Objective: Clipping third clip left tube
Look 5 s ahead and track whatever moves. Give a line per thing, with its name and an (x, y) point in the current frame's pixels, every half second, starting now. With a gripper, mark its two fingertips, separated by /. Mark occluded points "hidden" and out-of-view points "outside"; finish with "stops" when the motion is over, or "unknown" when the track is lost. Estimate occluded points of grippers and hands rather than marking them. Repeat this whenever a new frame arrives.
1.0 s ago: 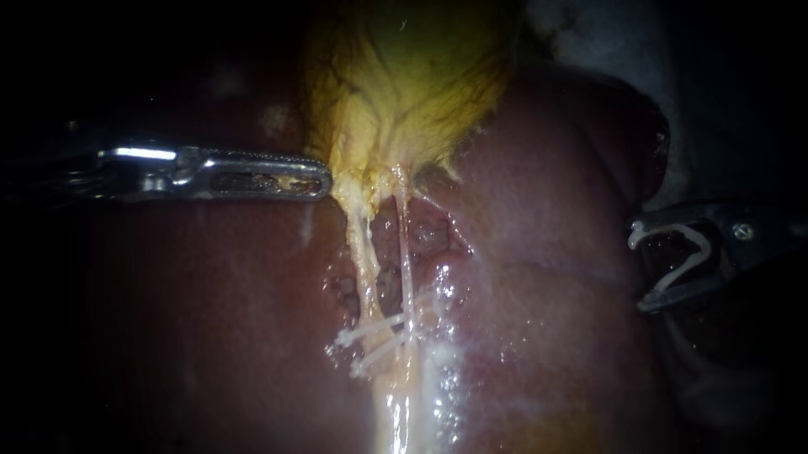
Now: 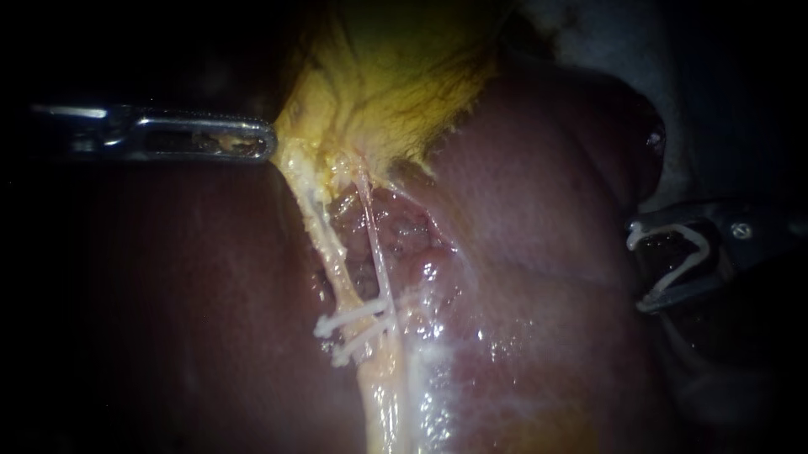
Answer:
white plastic surgical clip: (670, 262) (605, 270) (512, 274) (440, 272) (414, 271) (415, 272) (422, 274) (430, 275) (435, 263) (416, 269) (400, 289)
left gripper: (275, 137)/(274, 145) (277, 138)/(275, 145) (279, 139)/(278, 146) (282, 140)/(281, 147) (284, 140)/(282, 148) (285, 140)/(283, 148) (286, 141)/(284, 148) (287, 141)/(285, 149) stops
right gripper: (630, 226)/(639, 309) (558, 238)/(572, 322) (464, 244)/(481, 332) (398, 244)/(408, 324) (376, 247)/(384, 316) (378, 252)/(387, 316) (386, 257)/(397, 318) (394, 260)/(407, 318) (397, 245)/(413, 308) (377, 249)/(389, 314) (363, 271)/(376, 333)

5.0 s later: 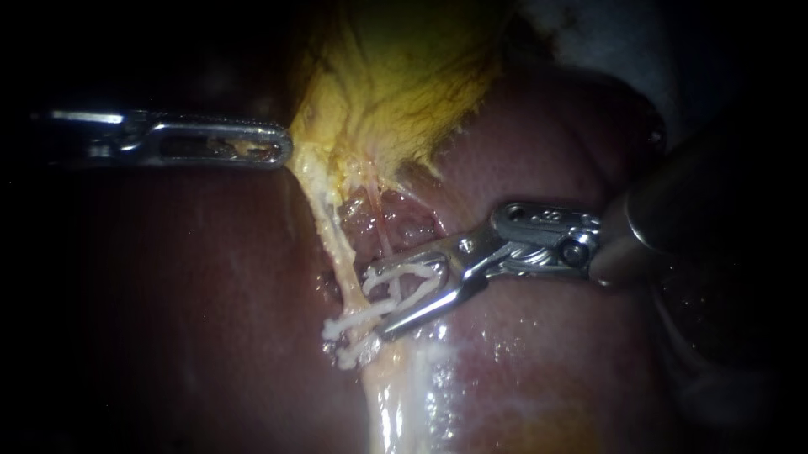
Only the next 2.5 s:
white plastic surgical clip: (401, 290) (380, 280) (354, 284) (326, 281) (319, 277) (316, 277)
right gripper: (365, 271)/(377, 334) (342, 267)/(357, 319) (315, 272)/(330, 325) (288, 271)/(303, 322) (279, 271)/(291, 310) (271, 282)/(274, 299)

